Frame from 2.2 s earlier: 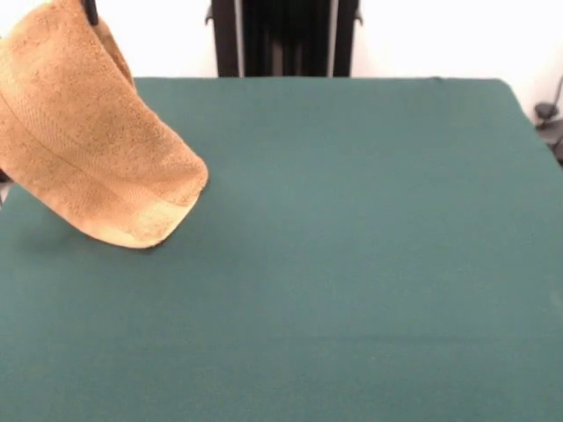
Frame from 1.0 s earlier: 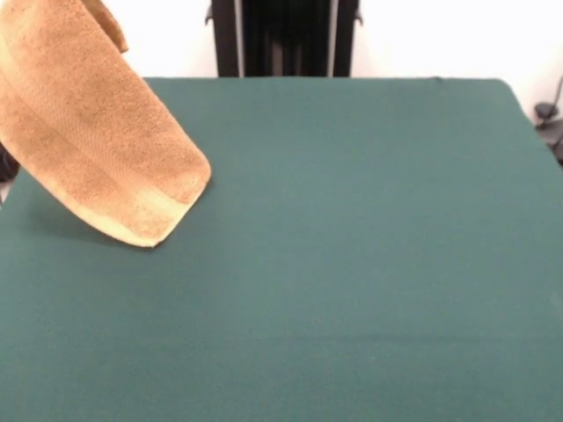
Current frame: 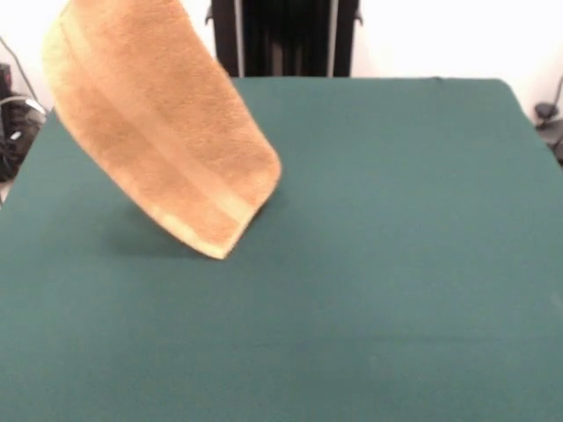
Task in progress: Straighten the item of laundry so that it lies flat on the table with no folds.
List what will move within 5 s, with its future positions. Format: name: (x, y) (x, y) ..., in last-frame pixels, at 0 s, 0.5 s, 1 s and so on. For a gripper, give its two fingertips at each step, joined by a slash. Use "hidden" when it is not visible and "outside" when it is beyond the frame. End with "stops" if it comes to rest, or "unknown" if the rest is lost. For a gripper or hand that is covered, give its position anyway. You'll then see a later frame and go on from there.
orange towel: (156, 112) (213, 109) (248, 108) (267, 107) (301, 107) (312, 107) (310, 105) (329, 104) (363, 104) stops

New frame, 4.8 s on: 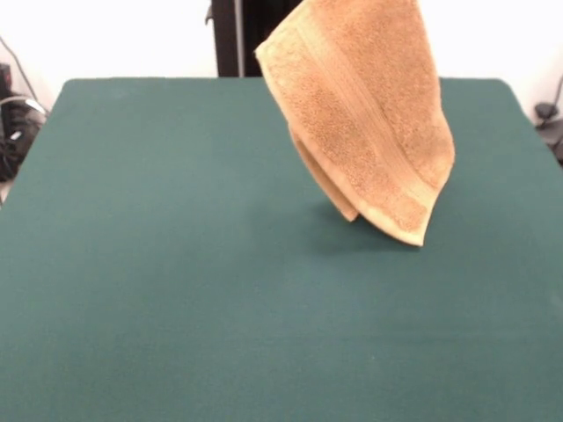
orange towel: (361, 103) (362, 104) (361, 103) (362, 103) (359, 102) (354, 102) (349, 102) stops

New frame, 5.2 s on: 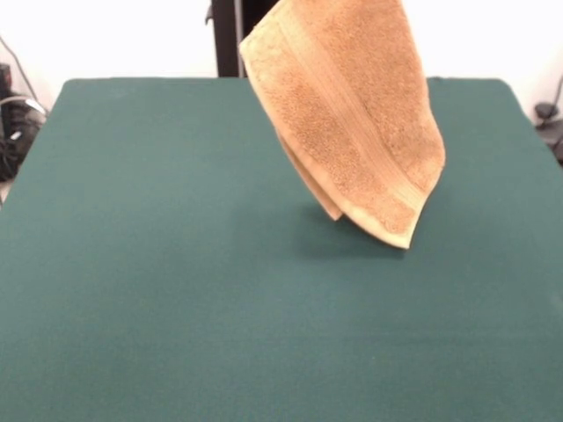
orange towel: (346, 102) (324, 188) (318, 218) stops
red gripper with black fingers: outside outside outside outside outside outside (204, 9)/(259, 15) (121, 0)/(172, 7) (134, 0)/(185, 2) (129, 0)/(180, 2) outside

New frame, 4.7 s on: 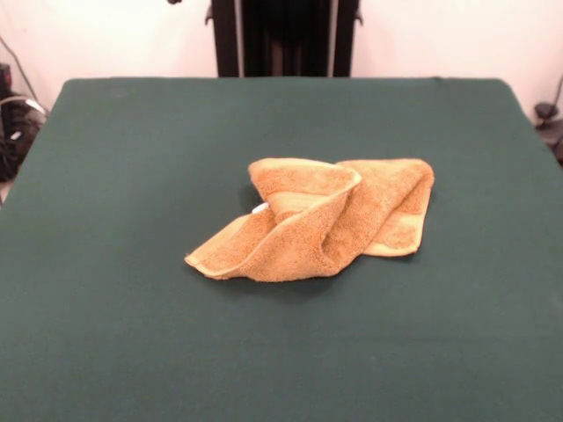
red gripper with black fingers: (124, 0)/(174, 2) outside outside outside outside outside (138, 0)/(185, 3) (136, 15)/(181, 22) (138, 31)/(181, 38) (157, 43)/(199, 48) (151, 43)/(193, 48)

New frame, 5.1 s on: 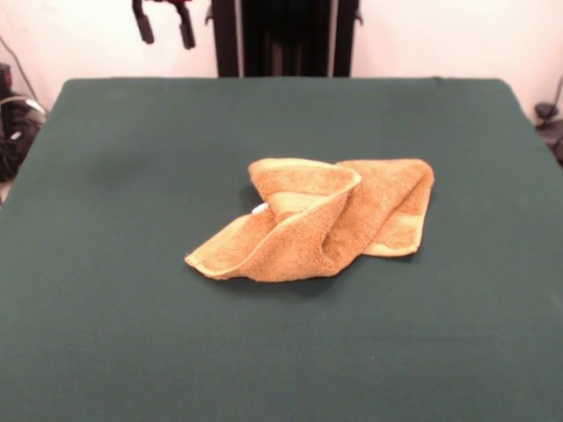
red gripper with black fingers: (149, 42)/(190, 47) (121, 33)/(162, 39) (101, 21)/(142, 28) (100, 20)/(140, 27) (100, 20)/(141, 27) (93, 7)/(133, 14) (94, 1)/(132, 8) (92, 4)/(132, 11) (74, 24)/(117, 30) (51, 59)/(95, 65) (23, 70)/(68, 79)

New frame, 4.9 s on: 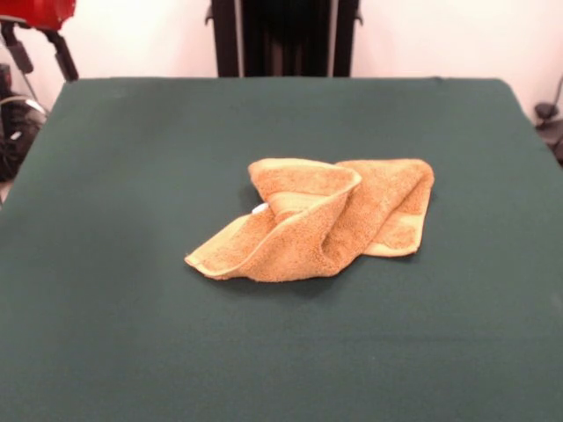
red gripper with black fingers: (27, 71)/(72, 80) (7, 68)/(51, 76) (11, 70)/(56, 78) (43, 77)/(93, 85) (70, 83)/(122, 90) (92, 88)/(145, 94) (113, 92)/(168, 97) (129, 94)/(184, 98) (142, 95)/(197, 98) (170, 91)/(225, 94) (200, 78)/(254, 80)

